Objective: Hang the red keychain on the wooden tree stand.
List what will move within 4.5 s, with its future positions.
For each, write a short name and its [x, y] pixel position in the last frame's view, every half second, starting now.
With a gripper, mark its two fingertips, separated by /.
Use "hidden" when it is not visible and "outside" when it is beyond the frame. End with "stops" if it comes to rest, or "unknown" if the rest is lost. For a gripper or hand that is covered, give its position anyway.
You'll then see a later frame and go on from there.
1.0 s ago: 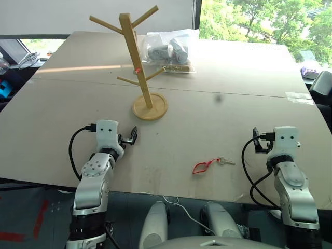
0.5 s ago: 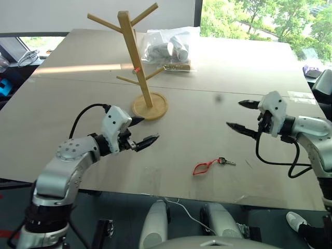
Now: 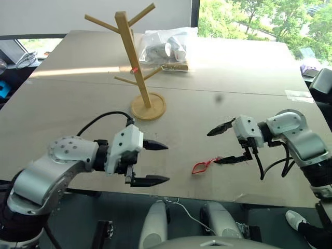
red keychain with key: [212, 165] [212, 165] [212, 165] [210, 165] [208, 165] [187, 128] [153, 84] [135, 77] [135, 79] [134, 82]
left gripper: [169, 148]/[170, 179] [169, 154]/[170, 187] [169, 158]/[171, 192] [169, 159]/[171, 192] [169, 159]/[171, 193] [153, 128]/[164, 155] [121, 93]/[142, 105] [96, 93]/[118, 101] [95, 91]/[116, 100] [93, 90]/[114, 100]
right gripper: [207, 135]/[213, 162] [203, 144]/[213, 169] [201, 150]/[212, 172] [205, 155]/[211, 168] [208, 160]/[210, 164] [193, 128]/[193, 130] [160, 86]/[159, 89] [143, 80]/[142, 82] [159, 79]/[154, 91] [176, 78]/[165, 100]

